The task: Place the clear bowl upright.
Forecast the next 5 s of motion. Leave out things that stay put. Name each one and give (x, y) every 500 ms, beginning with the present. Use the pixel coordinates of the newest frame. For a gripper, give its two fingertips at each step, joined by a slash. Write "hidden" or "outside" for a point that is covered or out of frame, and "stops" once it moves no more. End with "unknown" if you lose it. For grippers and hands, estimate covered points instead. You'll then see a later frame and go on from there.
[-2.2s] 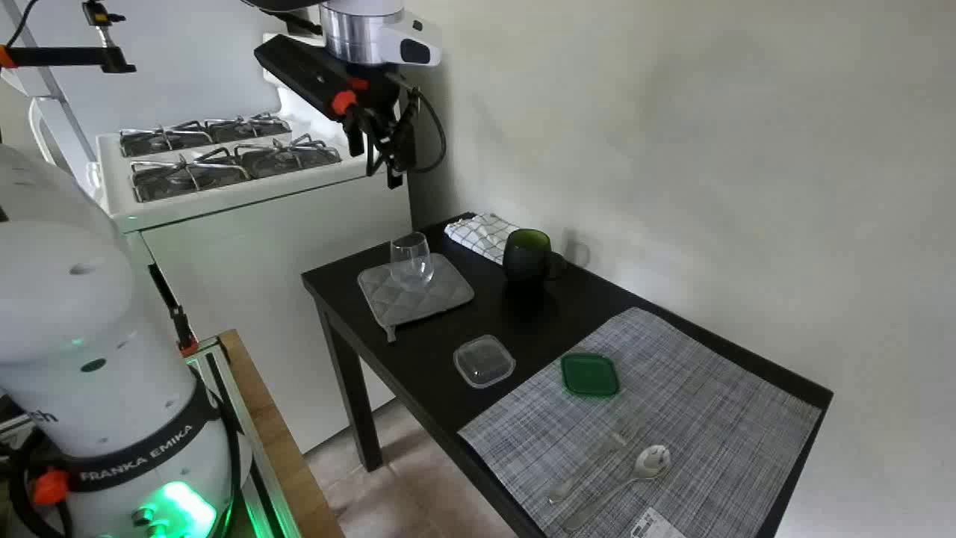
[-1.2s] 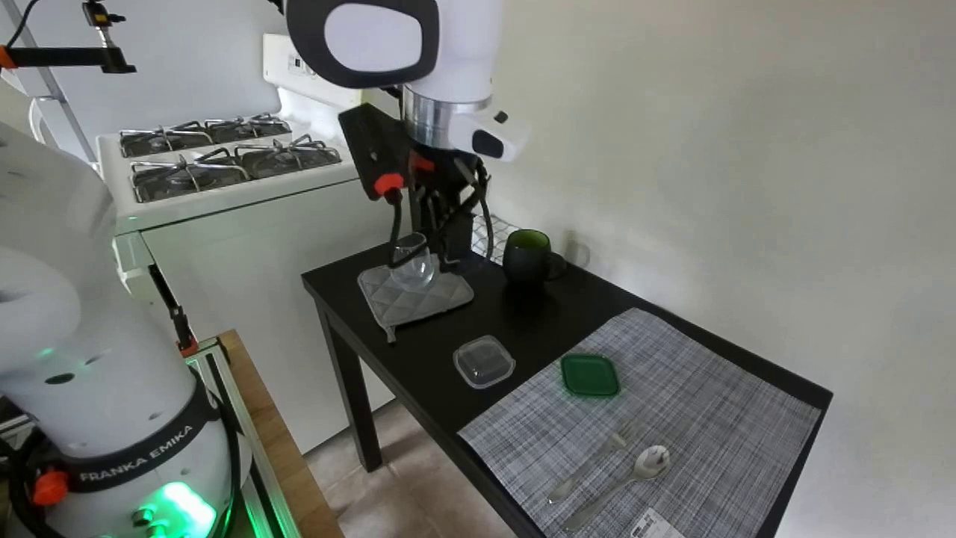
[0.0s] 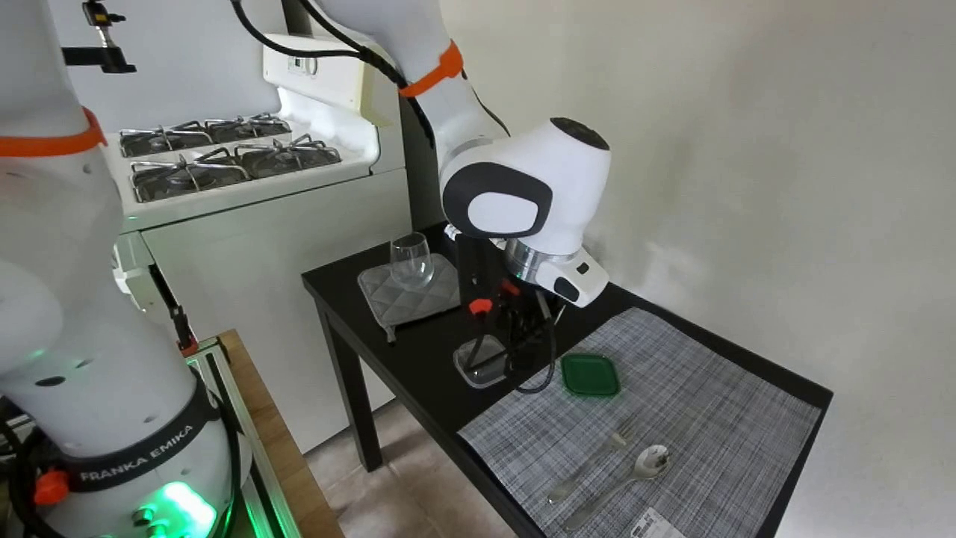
clear square plastic bowl: (484, 360) (483, 360) (482, 360) (478, 357) (475, 352) (471, 347) (467, 344) stops
gripper: (511, 373)/(502, 330) (505, 378)/(503, 333) (493, 381)/(494, 336) (484, 385)/(489, 338) (485, 374)/(494, 329) (479, 371)/(490, 327) (474, 363)/(483, 333) (480, 364)/(486, 321) (488, 352)/(479, 315) (487, 352)/(472, 318) (496, 352)/(480, 319)

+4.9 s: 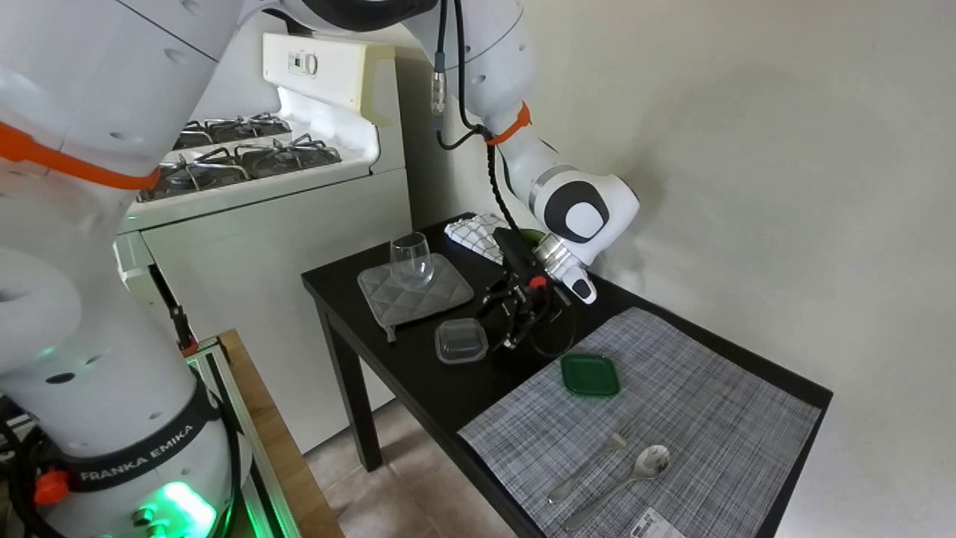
clear square plastic bowl: (462, 341) (461, 341) (459, 341) (452, 345) (448, 350) stops
gripper: (496, 353)/(480, 320) (493, 355)/(477, 322) (485, 359)/(469, 326) (478, 364)/(462, 330) (477, 369)/(460, 335) (470, 370)/(459, 334) (461, 366)/(456, 336) (460, 366)/(455, 330) (449, 350)/(447, 315) (441, 364)/(444, 327) (444, 368)/(450, 331)

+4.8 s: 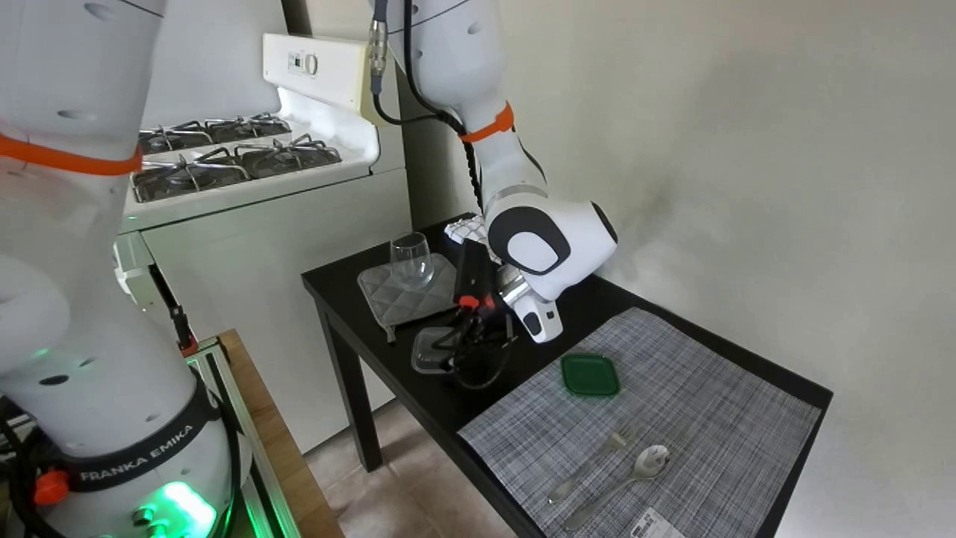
clear square plastic bowl: (438, 350) (452, 346) (466, 342) (493, 317) (518, 293) (522, 278) (502, 279) (485, 280) (473, 285) (459, 287) (450, 288)
gripper: (444, 368)/(449, 331) (450, 365)/(454, 332) (478, 358)/(473, 326) (508, 327)/(491, 301) (535, 295)/(512, 273) (538, 278)/(514, 257) (507, 273)/(481, 254) (502, 280)/(474, 262) (491, 281)/(462, 264) (480, 272)/(450, 256) (471, 281)/(441, 265)

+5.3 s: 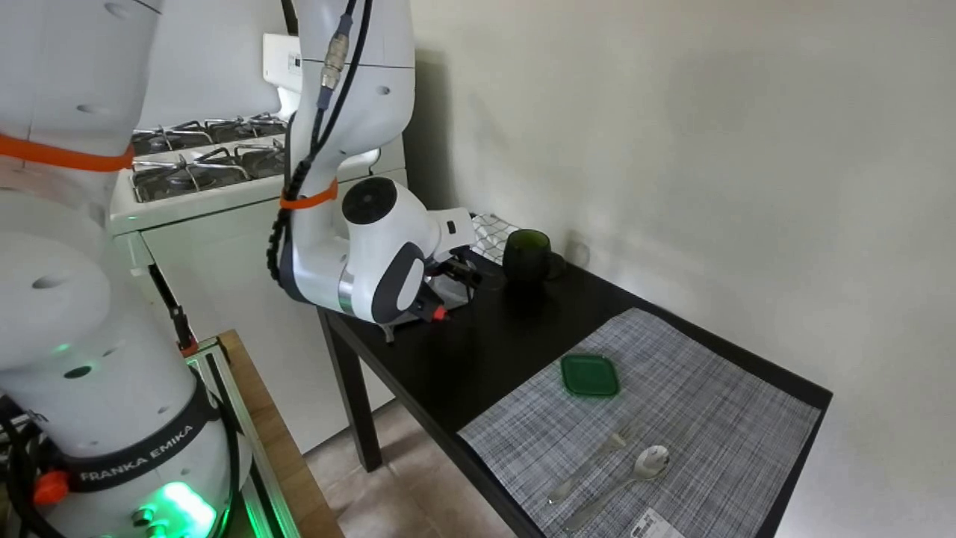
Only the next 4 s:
clear square plastic bowl: (450, 288) (445, 291) (452, 295) (458, 299) (458, 304) (462, 310) stops
gripper: (469, 280)/(439, 265) (469, 293)/(434, 276) (482, 302)/(446, 285) (477, 307)/(440, 290) (469, 318)/(432, 300) (445, 357)/(412, 336) (446, 348)/(414, 325) (456, 322)/(423, 299) (474, 303)/(441, 282)

